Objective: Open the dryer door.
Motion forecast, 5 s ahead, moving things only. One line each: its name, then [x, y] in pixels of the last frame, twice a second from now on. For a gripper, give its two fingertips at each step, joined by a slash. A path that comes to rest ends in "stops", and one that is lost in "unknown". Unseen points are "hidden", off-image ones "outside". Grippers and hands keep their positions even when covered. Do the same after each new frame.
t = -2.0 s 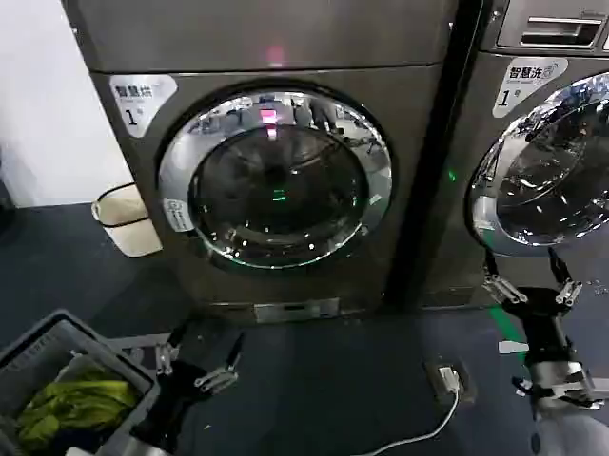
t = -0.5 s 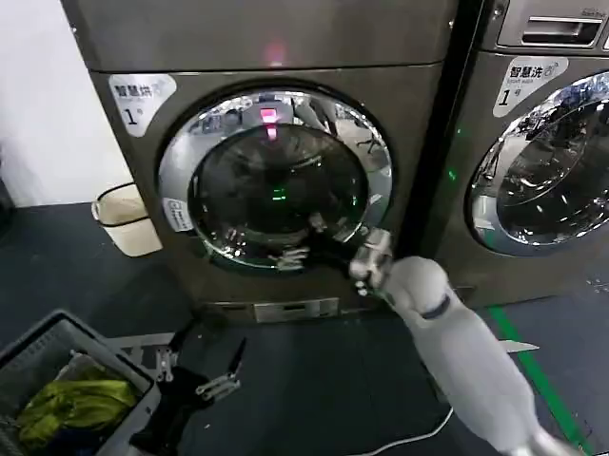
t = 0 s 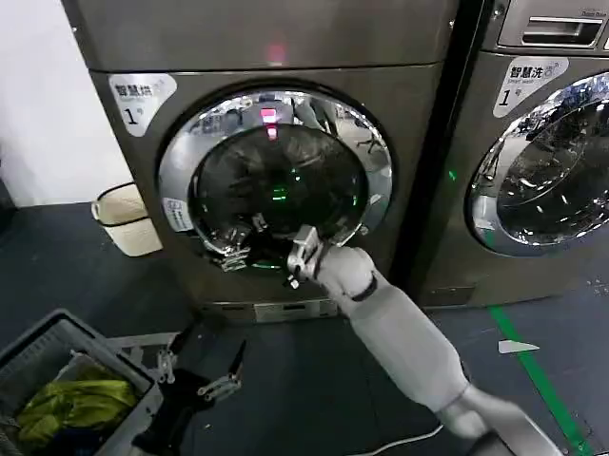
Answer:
round chrome-rimmed glass dryer door: [275, 180] [275, 180] [275, 180] [273, 190] [272, 203] [280, 223] [293, 244] [301, 249] [311, 255] [352, 278] [399, 288]
left gripper: [192, 324]/[245, 339] [195, 322]/[249, 336] [193, 321]/[247, 335] [178, 313]/[226, 333] [132, 302]/[178, 316] [113, 286]/[159, 297] [126, 264]/[169, 279] [186, 245]/[219, 271] [237, 257]/[260, 300] [288, 280]/[311, 326] [334, 290]/[362, 338]
right gripper: [198, 254]/[235, 212] [175, 246]/[207, 208] [162, 247]/[193, 207] [162, 278]/[190, 232] [169, 312]/[192, 256] [199, 356]/[212, 290] [248, 392]/[247, 322] [310, 361]/[300, 309] [398, 305]/[400, 263] [513, 249]/[542, 226] outside

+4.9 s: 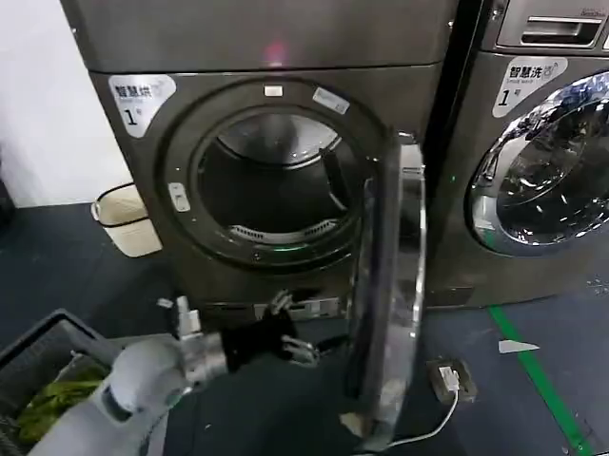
round chrome-rimmed glass dryer door: [387, 288] [445, 288] [485, 278] [502, 248] [505, 225] [504, 211] stops
left gripper: [323, 290]/[349, 337] [381, 290]/[411, 339] [423, 291]/[452, 337] [451, 265]/[481, 308] [468, 244]/[500, 284] [473, 230]/[507, 268] [477, 230]/[511, 269] [442, 225]/[479, 271] [345, 274]/[371, 325] [256, 314]/[270, 368] [172, 348]/[174, 404]

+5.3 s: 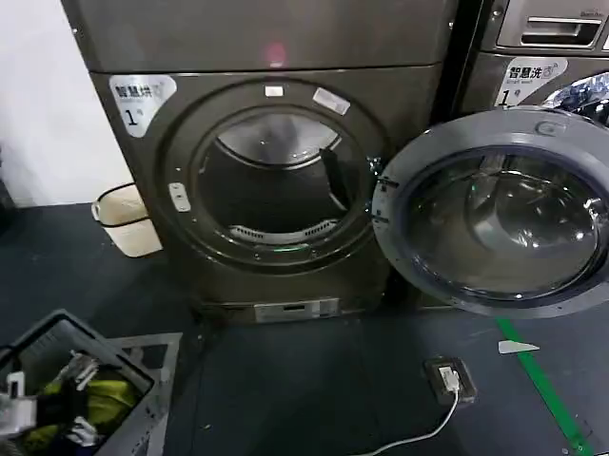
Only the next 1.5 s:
left gripper: [122, 369]/[116, 427] [91, 363]/[77, 423] [63, 356]/[44, 415] [63, 362]/[40, 419]

